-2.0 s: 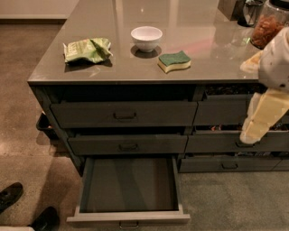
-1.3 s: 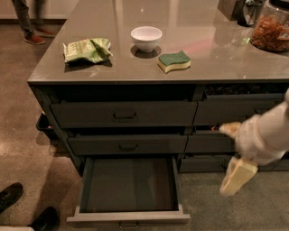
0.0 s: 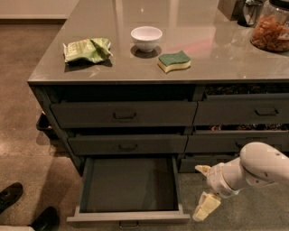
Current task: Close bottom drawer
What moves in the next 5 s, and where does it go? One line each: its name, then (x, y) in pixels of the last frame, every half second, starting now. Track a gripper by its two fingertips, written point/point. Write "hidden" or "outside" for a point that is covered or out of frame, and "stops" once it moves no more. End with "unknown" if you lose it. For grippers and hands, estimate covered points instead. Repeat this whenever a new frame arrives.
gray drawer with metal handle: (129, 190) (129, 190) (129, 190) (129, 190) (129, 190) (129, 190) (129, 189) (129, 187) (129, 186) (129, 183) (129, 178)
robot gripper with yellow fingers: (196, 168)/(196, 218) (177, 185)/(180, 229) (170, 202)/(172, 229) (166, 218)/(167, 229) (166, 223)/(167, 228) (165, 224)/(167, 228) (165, 224)/(167, 228) (163, 220)/(164, 223) (160, 215)/(160, 223) (160, 209)/(158, 228) (159, 197)/(155, 229)

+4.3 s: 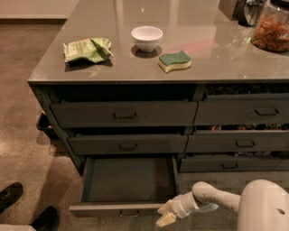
gray drawer with metal handle: (129, 185) (129, 180) (129, 176) (129, 173) (129, 173) (129, 172) (129, 171) (129, 170) (129, 169) (129, 165) (129, 163)
robot gripper with yellow fingers: (158, 211)/(158, 224) (160, 202)/(157, 229) (158, 192)/(153, 224) (155, 187)/(151, 215) (151, 186)/(149, 203) (147, 185)/(147, 192) (146, 184)/(147, 187) (147, 182)/(147, 188) (149, 179)/(144, 191) (154, 171)/(144, 196) (157, 169)/(145, 195)

